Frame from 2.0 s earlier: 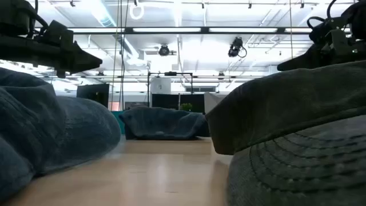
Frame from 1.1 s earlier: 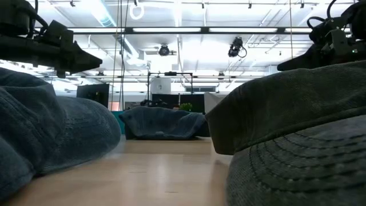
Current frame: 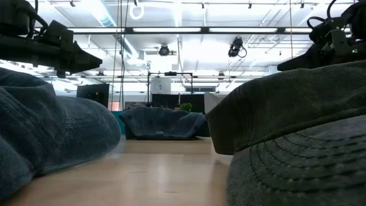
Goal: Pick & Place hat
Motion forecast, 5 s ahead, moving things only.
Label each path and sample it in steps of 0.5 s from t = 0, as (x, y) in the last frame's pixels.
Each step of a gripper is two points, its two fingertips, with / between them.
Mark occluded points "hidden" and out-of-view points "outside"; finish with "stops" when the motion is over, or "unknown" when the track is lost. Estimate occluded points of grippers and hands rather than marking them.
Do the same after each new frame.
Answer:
robot's left gripper: (99, 66)/(101, 63) (99, 66)/(101, 63) (99, 66)/(101, 63) (99, 66)/(101, 63) (99, 66)/(101, 63) (99, 66)/(101, 63) (100, 65)/(102, 61) (100, 66)/(102, 62) (101, 51)/(102, 45) (117, 51)/(119, 47) (123, 52)/(125, 49)
robot's right gripper: (278, 67)/(278, 68) (278, 67)/(278, 68) (278, 67)/(278, 68) (278, 67)/(278, 68) (278, 67)/(278, 68) (278, 67)/(278, 68) (278, 66)/(277, 67) (275, 53)/(276, 54) (275, 54)/(275, 59) (263, 47)/(265, 52) (255, 96)/(258, 96)

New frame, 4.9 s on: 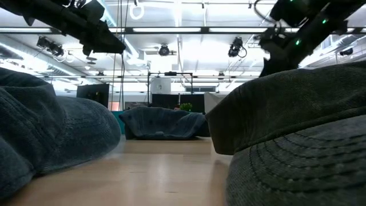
dark olive cap: hidden hidden hidden (252, 49) (318, 42) hidden hidden hidden hidden hidden hidden
robot's right gripper: (254, 88)/(257, 90) (263, 118)/(266, 116) (265, 122)/(266, 122) (244, 61)/(244, 61) (320, 45)/(320, 45) outside outside outside outside outside (303, 22)/(301, 38)

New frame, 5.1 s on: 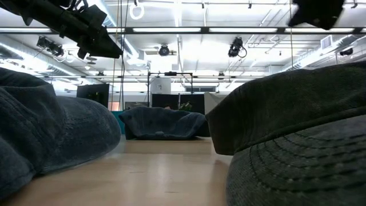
dark olive cap: (303, 136) (303, 136) (304, 135) (299, 116) (292, 77) (306, 38) (334, 36) (346, 30) (352, 45) (352, 45) (352, 41)
robot's right gripper: (295, 5)/(290, 26) (325, 41)/(302, 67) (317, 58)/(297, 85) (360, 90)/(329, 109) outside outside outside outside outside outside outside

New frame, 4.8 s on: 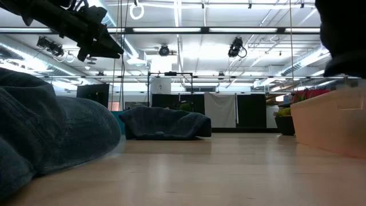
dark olive cap: (350, 39) (354, 45) (358, 52) (359, 62) (353, 73) (350, 80) (350, 84) (350, 88) stops
robot's left gripper: (120, 57)/(123, 53) (120, 57)/(123, 52) (119, 57)/(123, 53) (119, 58)/(122, 54) (118, 60)/(121, 55) (116, 62)/(120, 58) (116, 62)/(120, 58) (122, 53)/(123, 48) (123, 50)/(123, 44) (123, 37)/(120, 34) (99, 62)/(92, 59)
robot's right gripper: outside outside outside outside outside outside outside outside (231, 32)/(231, 33) (211, 56)/(214, 57) (210, 70)/(214, 71)

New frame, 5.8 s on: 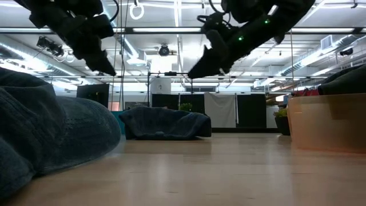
blue denim cap: (165, 124) (165, 124) (165, 124) (165, 125) (159, 104) (155, 73) (146, 96) (148, 111) (149, 120) (150, 124) (150, 124)
robot's left gripper: (115, 74)/(113, 70) (140, 86)/(141, 83) (152, 108)/(154, 106) (154, 123)/(156, 122) (162, 78)/(162, 78) (154, 59)/(154, 59) (147, 83)/(147, 83) (149, 98)/(149, 98) (155, 99)/(153, 100) (164, 89)/(162, 91) (152, 39)/(149, 34)
robot's right gripper: (189, 75)/(191, 76) (187, 86)/(191, 87) (193, 93)/(196, 93) (209, 83)/(211, 84) (216, 74)/(218, 76) stops

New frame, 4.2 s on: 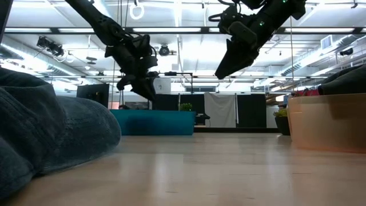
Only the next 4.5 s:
blue denim cap: (43, 130) (43, 130) (43, 130) (43, 130) (43, 134) (43, 138) (39, 137) (32, 134) (69, 85) (127, 69)
robot's left gripper: (157, 98)/(154, 100) (166, 72)/(163, 73) (134, 22)/(130, 12) (69, 40)/(56, 24) (26, 94)/(2, 85) (34, 77)/(15, 62) outside outside (70, 35)/(70, 35) (144, 55)/(144, 55)

